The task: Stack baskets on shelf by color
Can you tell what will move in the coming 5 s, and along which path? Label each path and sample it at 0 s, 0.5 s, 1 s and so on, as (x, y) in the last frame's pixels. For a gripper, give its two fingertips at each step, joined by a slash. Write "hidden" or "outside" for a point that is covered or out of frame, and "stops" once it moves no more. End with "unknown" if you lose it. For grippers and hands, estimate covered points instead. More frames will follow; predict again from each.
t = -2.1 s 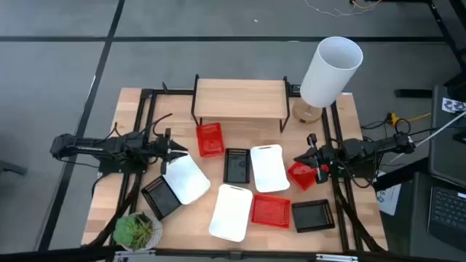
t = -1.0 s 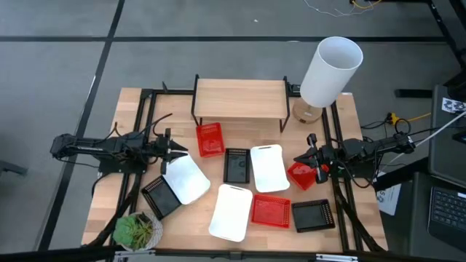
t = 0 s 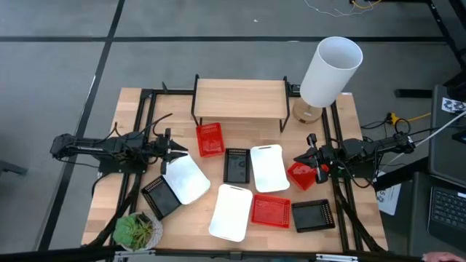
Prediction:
robot's right gripper: (294, 160)/(294, 159) (294, 160)/(294, 159) (294, 160)/(294, 159) (294, 160)/(294, 159) (294, 160)/(294, 159) (294, 160)/(294, 159) (294, 160)/(294, 159) (294, 160)/(294, 159) (294, 160)/(294, 159) (295, 159)/(295, 158) (307, 157)/(307, 156)

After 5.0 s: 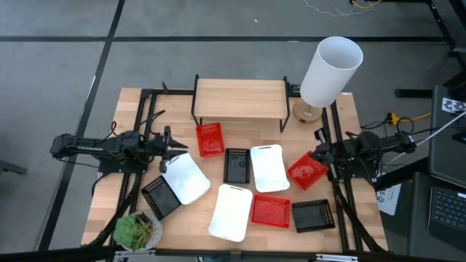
white plastic basket: (269, 168) (269, 168) (269, 168) (269, 168) (269, 168) (266, 164) (264, 161) (261, 157) (260, 101) (268, 91) (271, 91)
robot's right gripper: (307, 157)/(307, 156) (293, 166)/(293, 165) (286, 183)/(285, 182) (278, 186)/(277, 181) (280, 192)/(277, 185) (283, 192)/(281, 185) (280, 184)/(280, 184) (279, 179)/(279, 179) (276, 127)/(276, 127) (283, 112)/(283, 112) (281, 111)/(281, 111)

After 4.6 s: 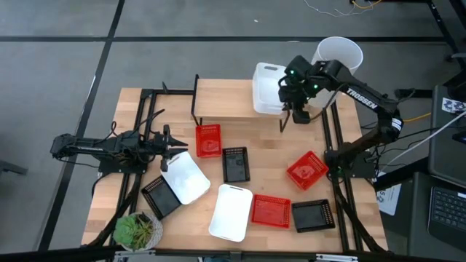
red plastic basket: (307, 170) (307, 170) (307, 170) (307, 170) (307, 170) (307, 170) (307, 170) (309, 171) (307, 167) (282, 174) (234, 124)
robot's right gripper: (283, 111)/(283, 111) (281, 111)/(281, 111) (283, 113)/(283, 112) (282, 114)/(282, 111) (278, 123)/(278, 119) (303, 178)/(302, 175) (300, 184)/(302, 181) (295, 182)/(298, 179) (299, 180)/(299, 180) (277, 190)/(277, 190) (234, 141)/(234, 141)

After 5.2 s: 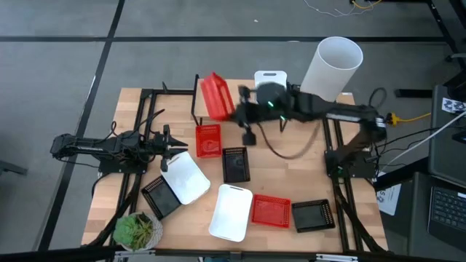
red plastic basket: (218, 97) (219, 87) (231, 91) (238, 94) stops
red plastic basket: (271, 210) (271, 210) (271, 210) (271, 210) (271, 210) (271, 210) (271, 210) (270, 199) (278, 174) (281, 164) (281, 164)
robot's right gripper: (222, 118)/(222, 118) (220, 105)/(220, 105) (237, 108)/(237, 108) (237, 111)/(238, 108) (248, 124)/(249, 120) (279, 183)/(278, 179) (275, 216)/(273, 212) (266, 199)/(266, 195) (281, 164)/(283, 161) (278, 178)/(279, 174) (291, 189)/(291, 183)

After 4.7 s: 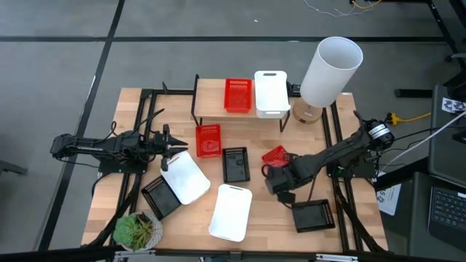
red plastic basket: (281, 164) (280, 163) (280, 162) (276, 163) (270, 164) (237, 116) (236, 68) (239, 80) (239, 88) (239, 91) (240, 93)
robot's right gripper: (284, 181)/(284, 177) (292, 188)/(292, 181) (290, 181)/(289, 173) (289, 183)/(287, 176) (277, 182)/(277, 181) (239, 134)/(239, 134) (235, 93)/(235, 93) (238, 101)/(238, 101) (239, 104)/(239, 104) (241, 103)/(241, 102) (240, 106)/(242, 99)

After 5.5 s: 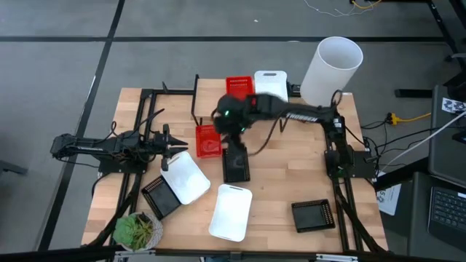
red plastic basket: (208, 140) (208, 140) (208, 140) (209, 142) (215, 140) (221, 139) (235, 98) (236, 84) (240, 87) (240, 88) (242, 92)
robot's right gripper: (220, 144)/(219, 138) (216, 157)/(215, 151) (214, 160)/(213, 155) (216, 158)/(216, 157) (215, 159)/(215, 159) (229, 142)/(229, 142) (246, 101)/(246, 101) (241, 93)/(241, 93) (244, 94)/(244, 94) (244, 94)/(244, 94) (245, 102)/(246, 97)

